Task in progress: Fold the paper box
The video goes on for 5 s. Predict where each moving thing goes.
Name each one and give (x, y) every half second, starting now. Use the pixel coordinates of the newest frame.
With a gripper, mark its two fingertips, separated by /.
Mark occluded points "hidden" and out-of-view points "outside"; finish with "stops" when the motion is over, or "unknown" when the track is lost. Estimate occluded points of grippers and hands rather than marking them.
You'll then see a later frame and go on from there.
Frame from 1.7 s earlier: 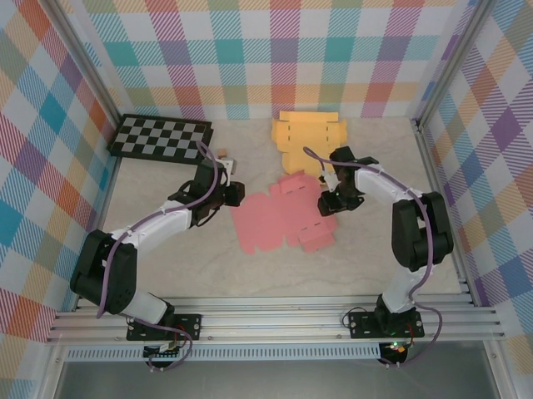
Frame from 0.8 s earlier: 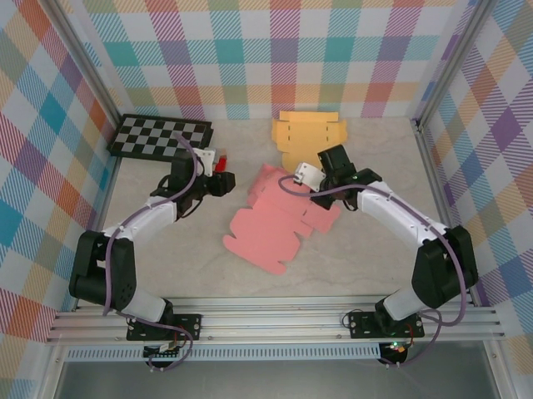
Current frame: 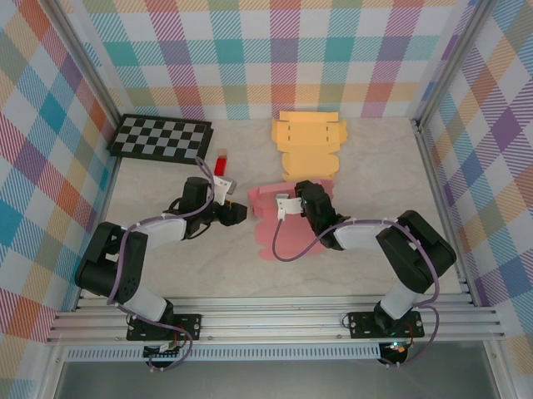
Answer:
pink paper box: (291, 216) (291, 219) (291, 222) (292, 228) (292, 234) (293, 238) (294, 236) (294, 233) (291, 226) (294, 225) (290, 230)
robot's left gripper: (239, 206)/(249, 210) (245, 208)/(255, 213) (233, 206)/(246, 210) (242, 219)/(252, 228) (251, 217)/(258, 228) (258, 215)/(266, 226) (262, 215)/(271, 225) (263, 209)/(275, 218) (266, 206)/(267, 207) (261, 198)/(273, 207) (267, 207)/(278, 219)
robot's right gripper: (300, 184)/(300, 183) (300, 185)/(300, 184) (299, 188)/(299, 188) (303, 193)/(303, 193) (302, 199)/(302, 198) (302, 201)/(302, 201) (304, 201)/(304, 201) (305, 202)/(305, 202) (307, 201)/(307, 201) (310, 203)/(310, 203) (307, 206)/(307, 205)

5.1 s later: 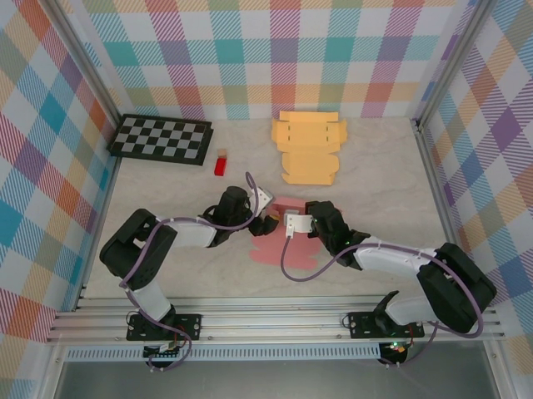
pink paper box: (290, 230) (288, 229) (288, 229) (287, 229) (287, 229) (288, 229) (287, 229) (287, 229) (283, 228) (278, 220) (274, 212)
robot's left gripper: (267, 208)/(278, 220) (256, 216)/(268, 228) (255, 207)/(267, 220) (226, 209)/(242, 214) (238, 207)/(251, 213) (259, 205)/(269, 215) (261, 207)/(273, 217) (263, 202)/(274, 212) (267, 202)/(267, 202) (262, 200)/(263, 200) (248, 192)/(249, 192)

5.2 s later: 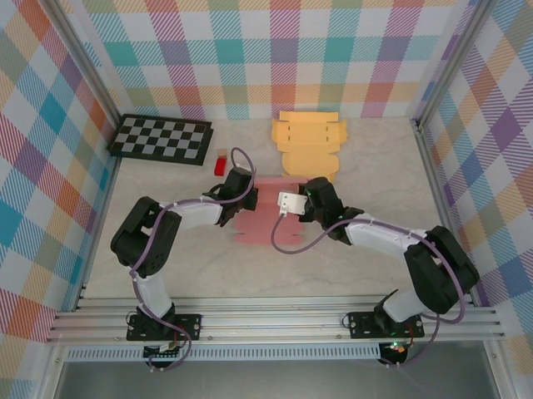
pink paper box: (272, 209) (272, 214) (275, 215) (276, 216) (274, 216) (276, 218) (276, 220) (275, 220) (275, 220) (276, 219) (281, 219)
robot's left gripper: (249, 192)/(250, 192) (254, 195)/(255, 196) (253, 194)/(259, 196) (253, 192)/(260, 194) (257, 193)/(257, 193) (246, 195)/(259, 198) (247, 206)/(262, 211) (254, 205)/(259, 206) (257, 203)/(257, 203) (245, 200)/(258, 203) (247, 205)/(263, 208)
robot's right gripper: (297, 200)/(299, 189) (288, 187)/(288, 184) (294, 187)/(294, 187) (294, 189)/(294, 188) (294, 189)/(294, 189) (295, 193)/(295, 192) (298, 195)/(298, 194) (298, 192)/(298, 192) (299, 192)/(299, 191) (300, 193)/(300, 192) (304, 194)/(304, 194)

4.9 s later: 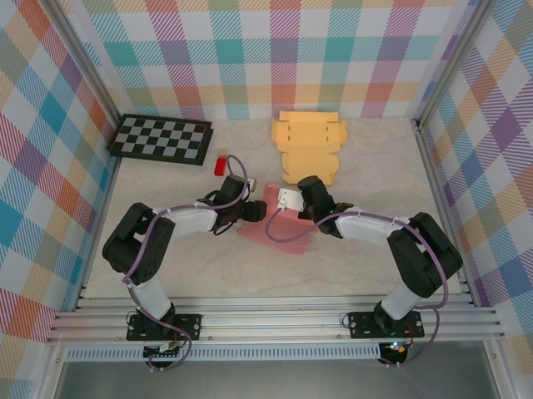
robot's left gripper: (245, 205)/(262, 208) (253, 202)/(269, 204) (259, 206)/(271, 208) (267, 206)/(267, 206) (263, 204)/(264, 204) (249, 189)/(266, 192) (262, 200)/(275, 205) (261, 194)/(272, 198) (268, 191)/(269, 192) (262, 189)/(263, 190) (241, 191)/(242, 191)
robot's right gripper: (304, 194)/(304, 193) (304, 194)/(304, 194) (304, 195)/(305, 194) (305, 195)/(305, 194) (304, 194)/(305, 193) (305, 196)/(305, 195) (306, 196)/(306, 196) (305, 197)/(305, 196) (305, 195)/(305, 195) (303, 198)/(308, 185) (319, 174)/(337, 169)

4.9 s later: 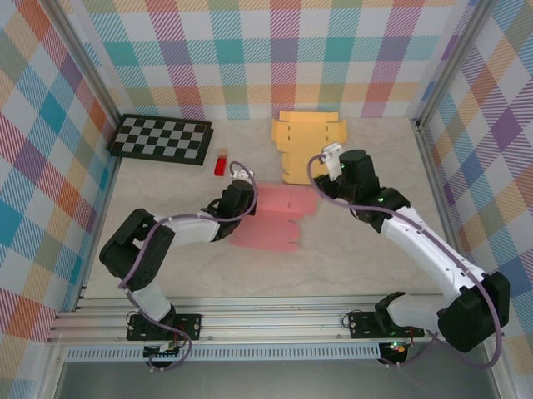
robot's right gripper: (318, 177)/(335, 168) (289, 179)/(304, 182) (282, 185)/(297, 191) (280, 192)/(289, 196) (284, 194)/(285, 194) (299, 195)/(305, 197) (303, 204)/(309, 207) (300, 207)/(303, 208) (283, 205)/(289, 209) (277, 205)/(282, 209) (276, 207)/(286, 211)

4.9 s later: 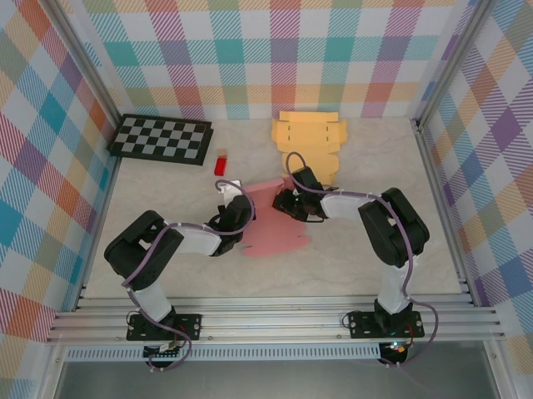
pink paper box: (272, 216) (274, 219) (277, 223) (280, 226) (279, 221) (278, 216) (280, 215) (283, 214) (285, 213) (288, 213) (291, 213)
robot's left gripper: (241, 197)/(242, 197) (246, 197)/(247, 197) (256, 198)/(257, 198) (259, 199)/(260, 199) (257, 199)/(257, 199) (250, 197)/(251, 197) (252, 195)/(253, 195) (254, 195)/(255, 195) (256, 196)/(256, 196) (259, 195)/(260, 195) (266, 193)/(267, 193)
robot's right gripper: (275, 206)/(283, 211) (297, 194)/(312, 195) (325, 202)/(336, 192) (308, 219)/(312, 207) (297, 214)/(304, 203) (297, 201)/(306, 194) (290, 202)/(299, 193) (292, 198)/(300, 191) (292, 198)/(301, 190) (295, 196)/(307, 186) (294, 197)/(302, 188)

